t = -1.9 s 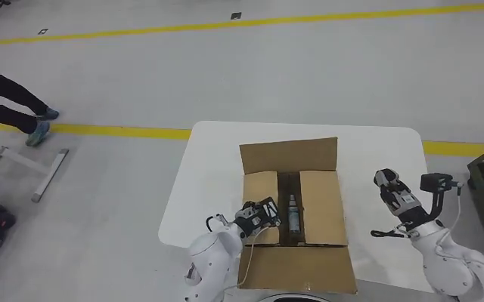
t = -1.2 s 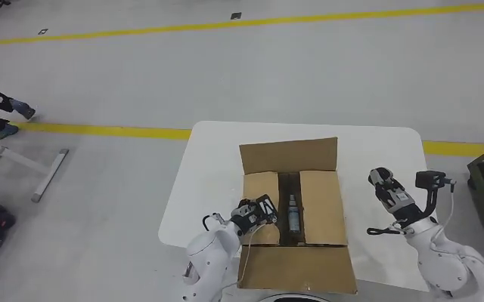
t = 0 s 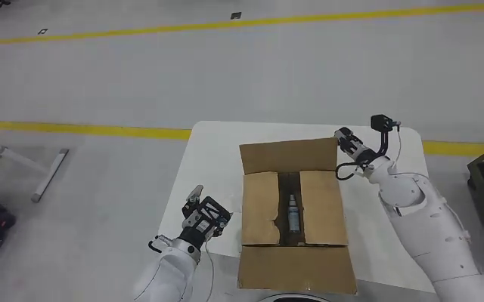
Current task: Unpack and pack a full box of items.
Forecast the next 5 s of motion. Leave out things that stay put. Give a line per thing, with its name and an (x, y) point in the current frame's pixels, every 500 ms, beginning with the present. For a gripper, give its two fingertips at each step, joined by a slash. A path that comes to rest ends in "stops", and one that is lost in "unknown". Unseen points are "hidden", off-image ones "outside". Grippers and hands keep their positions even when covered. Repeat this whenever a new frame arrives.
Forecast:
left gripper: (201, 186)/(226, 209) (201, 186)/(226, 209) (200, 193)/(222, 219) (210, 206)/(227, 234) (221, 220)/(233, 248) (232, 229)/(239, 257) (240, 216)/(248, 245) (230, 193)/(245, 221) (219, 186)/(238, 213) (208, 182)/(230, 210) (210, 200)/(228, 224)
right gripper: (335, 134)/(339, 131) (337, 151)/(341, 149) (334, 180)/(337, 177) (330, 183)/(334, 180) (326, 186)/(330, 183) (324, 189)/(327, 186) (324, 191)/(327, 188) (332, 185)/(335, 182) (332, 185)/(335, 182) (330, 185)/(334, 182) (362, 177)/(366, 174)

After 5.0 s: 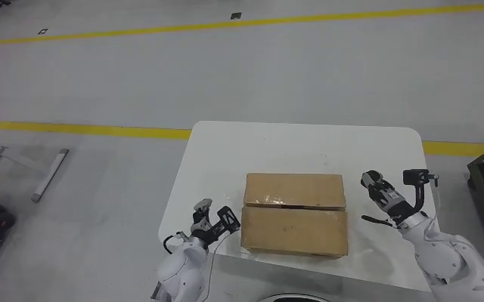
brown cardboard box: (295, 214) (295, 214) (295, 214) (311, 212) (322, 210) stops
left gripper: (210, 200)/(228, 224) (226, 214)/(237, 226) (240, 220)/(246, 227) (255, 213)/(260, 221) (265, 206)/(269, 215) (257, 199)/(263, 211) (223, 193)/(237, 217) (217, 191)/(234, 214) (233, 188)/(248, 212) (239, 184)/(254, 207) (237, 178)/(254, 202)
right gripper: (362, 177)/(366, 174) (355, 190)/(359, 186) (350, 196)/(354, 193) (366, 199)/(370, 196) (373, 205)/(377, 203) (380, 205)/(384, 202) (351, 180)/(355, 177) (315, 193)/(319, 190) stops

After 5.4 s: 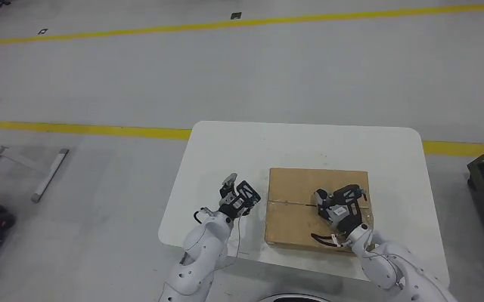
clear tape strip: (247, 222) (247, 222) (247, 222) (249, 217) (251, 212) (265, 211) (283, 210) (300, 209) (294, 209) (282, 208) (282, 201)
left gripper: (236, 174)/(255, 197) (239, 174)/(259, 197) (239, 171)/(262, 196) (242, 159)/(267, 184) (244, 147)/(272, 172) (262, 145)/(288, 173) (284, 145)/(307, 177) (305, 144)/(327, 180) (297, 148)/(317, 185) (282, 154)/(301, 189) (263, 180)/(283, 212)
right gripper: (315, 195)/(318, 192) (316, 194)/(320, 191) (315, 193)/(318, 190) (315, 193)/(319, 190) (315, 193)/(319, 190) (332, 190)/(336, 187) (352, 187)/(356, 184) (373, 183)/(377, 181) (371, 185)/(381, 181) (364, 187)/(380, 182) (338, 195)/(356, 186)

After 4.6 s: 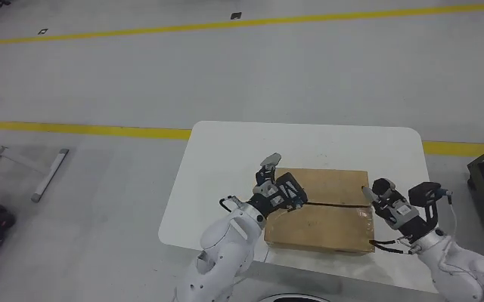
clear tape strip: (280, 208) (283, 201) (286, 201) (290, 200) (295, 199) (301, 193) (303, 190) (306, 189) (306, 191) (305, 196) (308, 198)
left gripper: (279, 155)/(297, 190) (261, 181)/(283, 212) (257, 185)/(284, 215) (255, 186)/(282, 215) stops
right gripper: (362, 187)/(380, 182) (336, 195)/(353, 186) (328, 198)/(350, 183) (327, 201)/(353, 180) (327, 193)/(337, 179) (329, 185)/(331, 180) (330, 190)/(332, 188) (336, 191)/(337, 189) (334, 193)/(334, 190) (330, 200)/(331, 197) (334, 202)/(336, 199)

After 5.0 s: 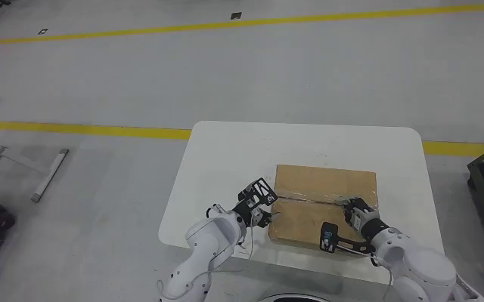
clear tape strip: (308, 198) (309, 199) (310, 199) (310, 199) (310, 199) (311, 199) (313, 200) (314, 201) (316, 201) (317, 201) (320, 202)
left gripper: (253, 183)/(280, 213) (253, 182)/(279, 213) (253, 182)/(279, 212) (253, 180)/(280, 211) (253, 177)/(279, 208) (256, 166)/(281, 198) (271, 178)/(287, 200) (287, 190)/(294, 201) (290, 193)/(296, 202) stops
right gripper: (334, 202)/(336, 199) (335, 203)/(337, 201) (337, 205)/(338, 202) (336, 205)/(337, 203) (337, 205)/(338, 203) (336, 205)/(337, 203) (336, 205)/(338, 203) (336, 205)/(338, 203) (337, 205)/(339, 203) (338, 205)/(339, 203) (344, 207)/(344, 195)

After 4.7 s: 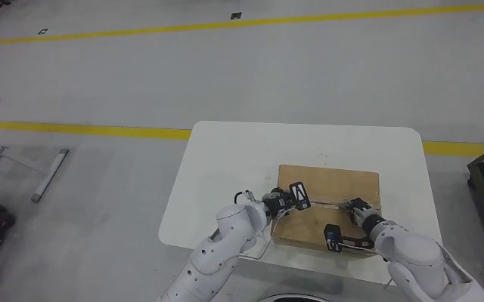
clear tape strip: (318, 202) (321, 202) (325, 203) stops
left gripper: (291, 195)/(296, 202) (291, 194)/(296, 202) (290, 194)/(296, 202) (290, 194)/(296, 202) (291, 194)/(296, 202) (291, 195)/(296, 202) (291, 194)/(296, 202) (290, 193)/(295, 202) (285, 181)/(296, 203) (267, 171)/(287, 204) (242, 173)/(270, 204)
right gripper: (338, 205)/(340, 203) (348, 208)/(348, 190) (365, 210)/(364, 181) (387, 209)/(388, 178) (389, 198)/(390, 179) (390, 188)/(393, 180) (373, 191)/(376, 188) (358, 199)/(361, 195) (361, 197)/(365, 194) (358, 195)/(361, 191) (342, 196)/(345, 192)

